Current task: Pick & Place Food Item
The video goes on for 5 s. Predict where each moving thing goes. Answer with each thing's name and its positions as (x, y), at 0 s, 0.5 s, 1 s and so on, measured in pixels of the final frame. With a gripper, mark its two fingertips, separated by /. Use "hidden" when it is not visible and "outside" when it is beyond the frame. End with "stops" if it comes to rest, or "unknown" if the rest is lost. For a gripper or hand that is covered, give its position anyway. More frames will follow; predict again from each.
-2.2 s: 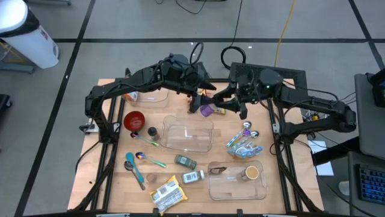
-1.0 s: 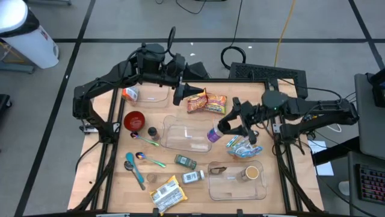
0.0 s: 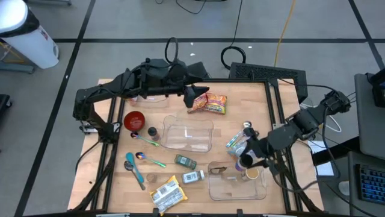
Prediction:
purple spice bottle: (244, 163) (239, 170) (236, 174) (234, 172) (232, 170) stops
robot's left gripper: (204, 80)/(210, 88) (217, 96)/(224, 105) (222, 103)/(228, 112) (221, 106)/(227, 116) (220, 107)/(226, 117) (219, 105)/(226, 115) (219, 104)/(226, 114) (219, 103)/(226, 114) (220, 103)/(226, 113) (206, 99)/(211, 111) (209, 110)/(215, 121)
robot's right gripper: (247, 168)/(241, 159) (246, 178)/(239, 169) (237, 177)/(230, 169) (237, 175)/(232, 167) (234, 171)/(230, 163) (233, 171)/(229, 163) (234, 171)/(230, 163) (234, 172)/(229, 162) (235, 169)/(230, 158) (239, 155)/(234, 144) (232, 135)/(230, 123)

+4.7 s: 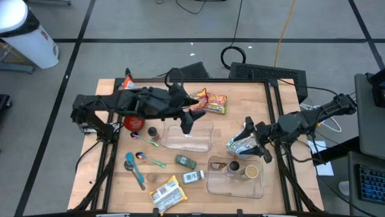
red-brown snack bag: (197, 102) (197, 102) (197, 102) (197, 102) (197, 102) (197, 102) (197, 102) (202, 96) (208, 91) (203, 98) (200, 102)
robot's left gripper: (200, 102)/(206, 113) (212, 106)/(218, 117) (198, 77)/(203, 86) (194, 68)/(198, 75) (196, 76)/(198, 84) (199, 81)/(201, 90) (200, 83)/(201, 91) (199, 81)/(201, 90) (196, 73)/(198, 83) (196, 75)/(196, 87) (203, 88)/(201, 99)
robot's right gripper: (239, 153)/(233, 141) (227, 129)/(227, 119) (213, 108)/(216, 102) (202, 96)/(207, 92) (204, 99)/(210, 96) (206, 98)/(211, 95) (205, 100)/(210, 98) (205, 94)/(205, 94) (206, 87)/(206, 87) (204, 92)/(204, 92) (202, 95)/(202, 95)

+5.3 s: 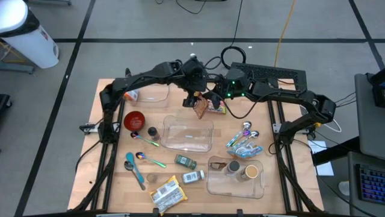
red-brown snack bag: (200, 104) (201, 103) (198, 98) (186, 86) (169, 77) (152, 69) (148, 72) (143, 74) stops
robot's left gripper: (203, 89)/(201, 100) (202, 93)/(202, 96) (199, 92)/(199, 92) (184, 81)/(184, 81) (160, 62)/(160, 62) (149, 62)/(149, 62) (147, 67)/(147, 67) (142, 67)/(142, 67) (137, 69)/(137, 69) (137, 65)/(137, 65) (134, 64)/(134, 64)
robot's right gripper: (202, 96)/(202, 96) (202, 96)/(202, 96) (202, 96)/(202, 95) (201, 89)/(203, 85) (202, 86)/(204, 83) stops

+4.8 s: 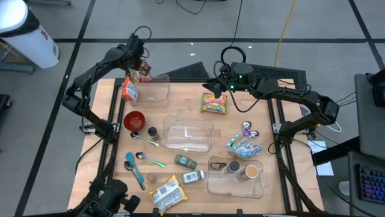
red-brown snack bag: (141, 73) (140, 74) (140, 77) (140, 79) (141, 80) (141, 80) (141, 81) stops
robot's left gripper: (137, 63)/(137, 63) (133, 68)/(133, 68) (135, 70)/(135, 70) (135, 70)/(136, 72) (133, 70)/(139, 74) (133, 71)/(139, 76) (134, 74)/(140, 79) (134, 76)/(140, 81) (140, 72)/(145, 77) (168, 74)/(171, 78) (193, 92)/(195, 97)
robot's right gripper: (202, 85)/(205, 81) (202, 85)/(205, 82) (202, 85)/(205, 82) (202, 85)/(205, 82) (202, 85)/(205, 82) (202, 85)/(205, 82) (201, 88)/(204, 84) (201, 88)/(204, 84) (201, 88)/(204, 84) (201, 88)/(204, 84) (204, 95)/(207, 91)

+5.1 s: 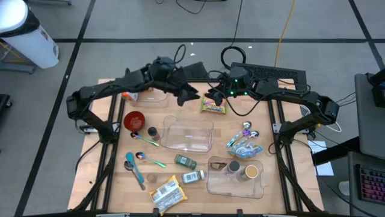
robot's left gripper: (198, 93)/(200, 98) (188, 82)/(191, 88) (187, 105)/(191, 112) (161, 135)/(167, 140) (133, 155)/(142, 154) (132, 159)/(142, 159) (139, 149)/(145, 157) (143, 145)/(144, 153) (137, 147)/(136, 156) (145, 153)/(143, 162) (146, 153)/(144, 161)
robot's right gripper: (205, 95)/(208, 91) (206, 97)/(209, 92) (204, 116)/(204, 111) (205, 138)/(203, 132) (205, 137)/(202, 130) (204, 134)/(202, 128) (207, 134)/(204, 127) (220, 122)/(215, 116) (210, 121)/(209, 114) (200, 133)/(200, 127) (200, 133)/(199, 127)

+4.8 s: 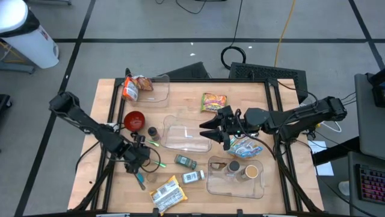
iridescent metal spoon: (150, 160) (150, 160) (148, 159) (146, 159) (146, 153) (155, 125) (174, 119) (191, 120) (194, 122) (190, 126) (189, 132)
robot's left gripper: (146, 153)/(144, 161) (145, 154)/(143, 161) (144, 161)/(144, 161) (138, 160)/(138, 160) (141, 152)/(141, 152) (152, 124)/(152, 124) (171, 119)/(171, 119) (190, 121)/(190, 121) (192, 123)/(192, 123) (186, 124)/(186, 124) (187, 133)/(187, 133)
robot's right gripper: (200, 133)/(199, 127) (200, 133)/(199, 126) (200, 133)/(199, 127) (200, 133)/(199, 127) (200, 133)/(199, 127) (199, 124)/(199, 118) (200, 125)/(200, 115) (212, 119)/(211, 110) (213, 114)/(212, 105) (214, 104)/(213, 96) (220, 92)/(220, 85)

